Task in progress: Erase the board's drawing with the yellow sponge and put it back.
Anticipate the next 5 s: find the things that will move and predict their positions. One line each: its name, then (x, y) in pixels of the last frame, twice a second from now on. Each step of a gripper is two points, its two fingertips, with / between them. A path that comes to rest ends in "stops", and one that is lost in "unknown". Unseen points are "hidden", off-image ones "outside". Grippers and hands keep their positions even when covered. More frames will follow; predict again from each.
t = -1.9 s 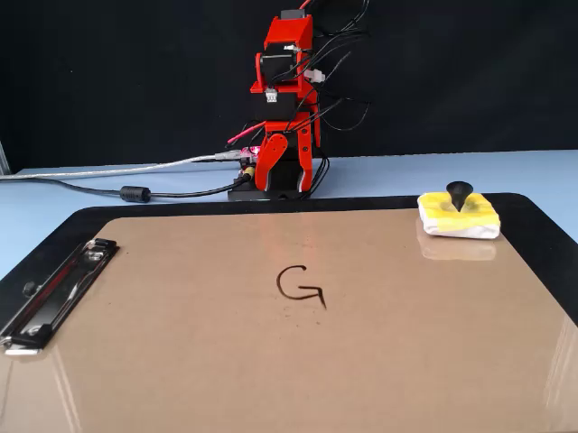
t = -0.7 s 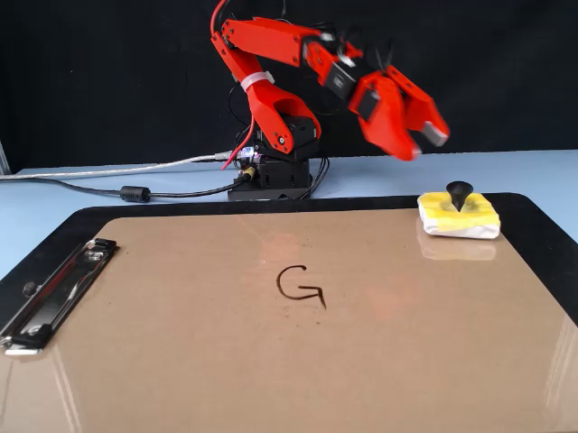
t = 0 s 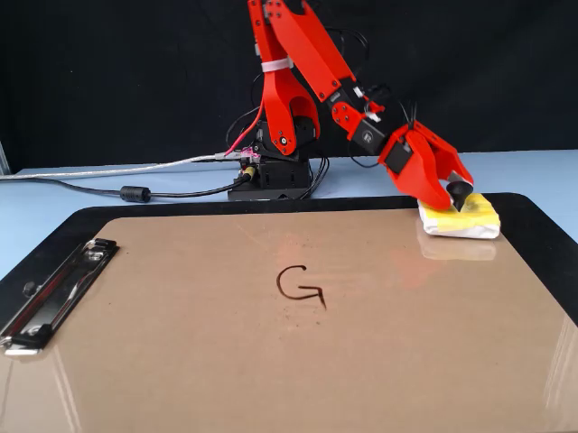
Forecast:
yellow sponge with black knob: (459, 215) (460, 215) (444, 191) (310, 177) (283, 249) (284, 272) (296, 244) (302, 270) (307, 252) (303, 242) (284, 243)
red robot gripper: (449, 207)/(468, 189) (464, 211)/(475, 198) (447, 189)/(459, 178) (296, 170)/(324, 170) (268, 244)/(294, 246) (269, 266)/(297, 268) (282, 242)/(308, 243) (287, 269)/(314, 269) (297, 254)/(319, 254) (295, 246)/(313, 245) (274, 247)/(291, 248)

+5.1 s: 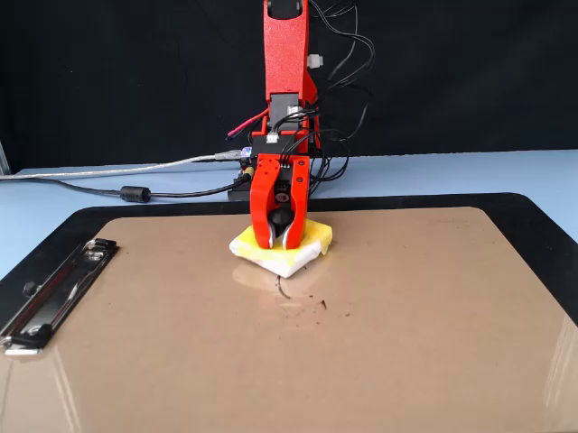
yellow sponge with black knob: (281, 244) (268, 274) (266, 265) (292, 251) (331, 311) (305, 260) (299, 252) (293, 239) (286, 244) (279, 249) (303, 251)
red robot gripper: (270, 247)/(286, 248) (254, 275)/(272, 276) (253, 266)/(270, 267) (284, 251)/(302, 251) (330, 312)/(349, 311) (300, 262)/(317, 261) (291, 254)/(308, 254) (284, 241)/(300, 241) (276, 247)/(292, 247) (267, 252)/(284, 252) (297, 253)/(313, 253)

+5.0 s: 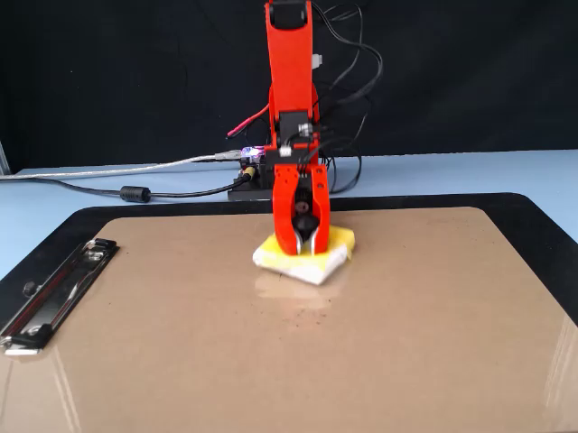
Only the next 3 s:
yellow sponge with black knob: (303, 251) (340, 234) (421, 207) (454, 210) (455, 219) stops
red robot gripper: (297, 253)/(313, 253) (341, 234)/(358, 231) (433, 205)/(444, 197) (464, 183)/(483, 168) (360, 140)/(399, 129) (280, 181)/(320, 179) (270, 191)/(306, 190)

